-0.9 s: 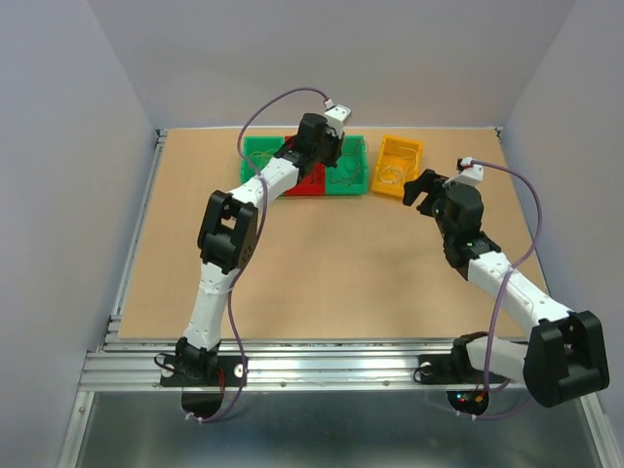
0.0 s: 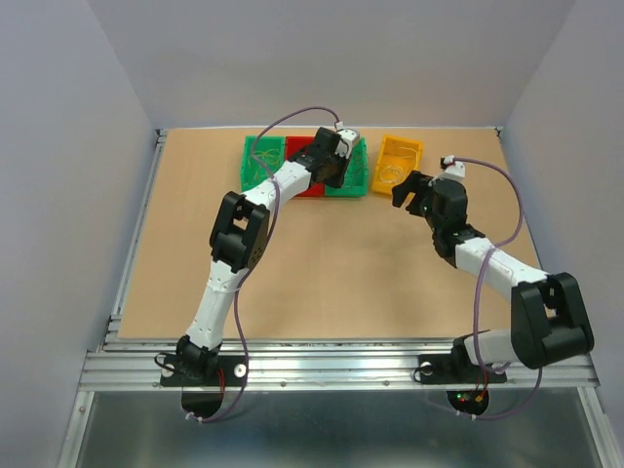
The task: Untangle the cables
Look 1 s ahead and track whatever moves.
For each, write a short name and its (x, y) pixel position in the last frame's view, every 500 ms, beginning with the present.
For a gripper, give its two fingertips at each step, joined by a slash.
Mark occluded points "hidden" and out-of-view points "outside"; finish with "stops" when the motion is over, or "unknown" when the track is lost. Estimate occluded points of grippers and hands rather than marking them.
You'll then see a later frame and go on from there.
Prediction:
robot's left gripper: (340, 183)/(343, 184) (332, 173)/(347, 180) (317, 152)/(339, 164)
robot's right gripper: (393, 188)/(417, 194) (363, 172)/(381, 175) (365, 175)/(387, 178)

